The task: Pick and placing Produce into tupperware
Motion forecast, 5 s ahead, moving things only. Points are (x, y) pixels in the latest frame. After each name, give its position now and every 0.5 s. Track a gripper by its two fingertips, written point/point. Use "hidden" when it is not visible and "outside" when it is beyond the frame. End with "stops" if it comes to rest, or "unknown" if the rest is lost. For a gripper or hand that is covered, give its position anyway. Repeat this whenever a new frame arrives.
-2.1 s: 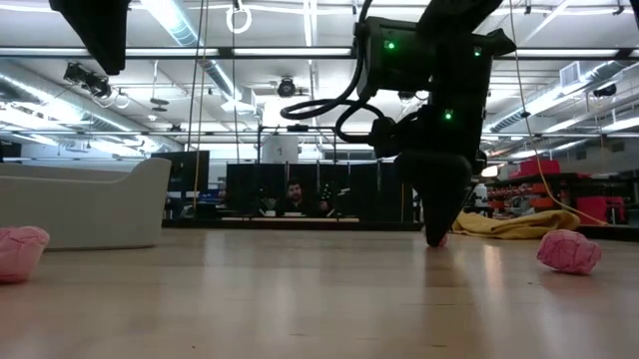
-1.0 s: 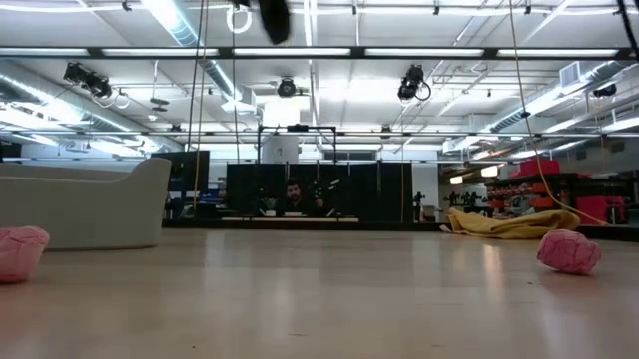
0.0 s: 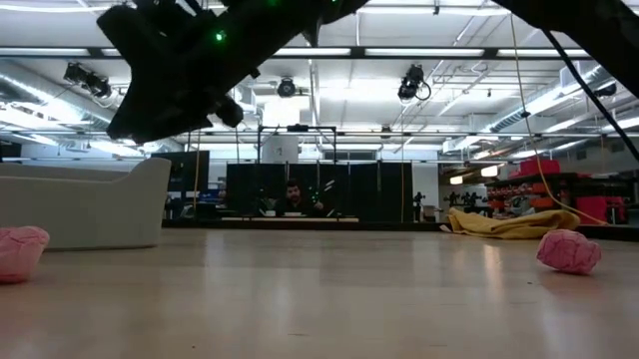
pink crumpled ball: (569, 252) (569, 252) (569, 252) (580, 210) (597, 250) (607, 253) (533, 200) (348, 90) (220, 97) (93, 104) hidden
robot's left gripper: outside outside (166, 7)/(170, 2) (165, 12)/(170, 8) stops
robot's right gripper: (115, 128)/(138, 135) (383, 61)/(378, 76) outside/(632, 99) (602, 277)/(546, 252) (594, 291)/(547, 270) (607, 294)/(570, 275) (590, 268)/(575, 262) (279, 18)/(284, 34) outside (77, 85)/(90, 95) (111, 126)/(132, 138)

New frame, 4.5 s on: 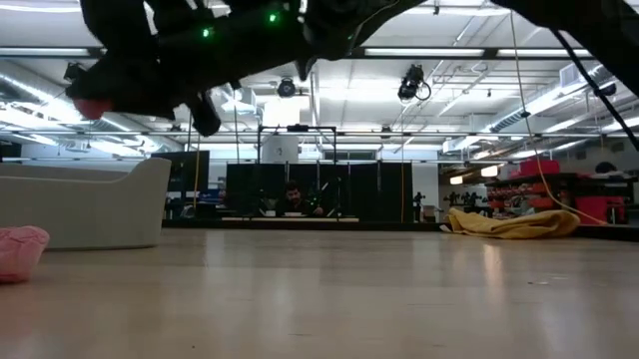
pink crumpled ball: (16, 253) (16, 253) (16, 253) (16, 253) (16, 253) (16, 253) (17, 253) (18, 253) (30, 253) (9, 254) (66, 155)
white plastic container: (76, 205) (87, 205) (105, 205) (128, 204) stops
robot's left gripper: (165, 13)/(170, 9) (164, 13)/(169, 9) (149, 7)/outside outside (32, 79)/(30, 69) outside outside outside (45, 253)/(49, 252) (14, 257)/(11, 257) (63, 178)/(61, 175)
robot's right gripper: (77, 85)/(90, 95) (111, 126)/(132, 138) (266, 120)/(273, 129) outside outside outside stops

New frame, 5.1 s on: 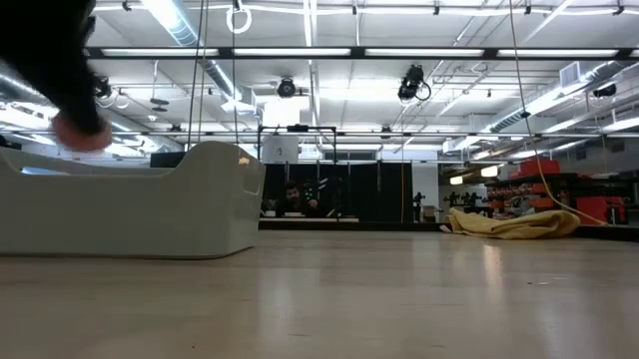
pink crumpled ball: (82, 131) (115, 148) (148, 164) hidden hidden hidden hidden hidden hidden hidden hidden
robot's left gripper: (89, 144)/(89, 142) (115, 134)/(120, 137) (152, 139)/(159, 142) (136, 131)/(142, 141) (130, 5)/outside outside outside outside outside outside outside

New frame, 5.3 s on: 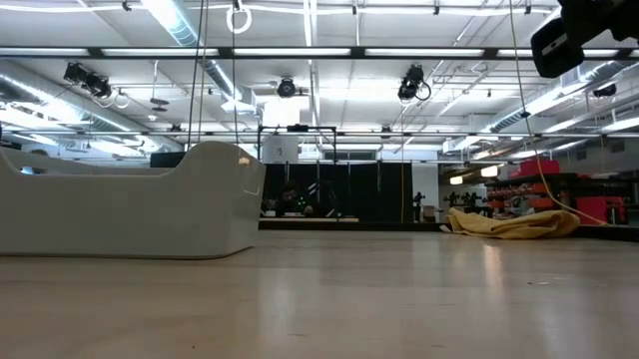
robot's left gripper: outside outside outside outside outside (159, 46)/(135, 15) (150, 114)/(131, 87) stops
robot's right gripper: outside outside outside outside (573, 5)/(547, 28) (563, 17)/(539, 37) (563, 46)/(540, 65) stops

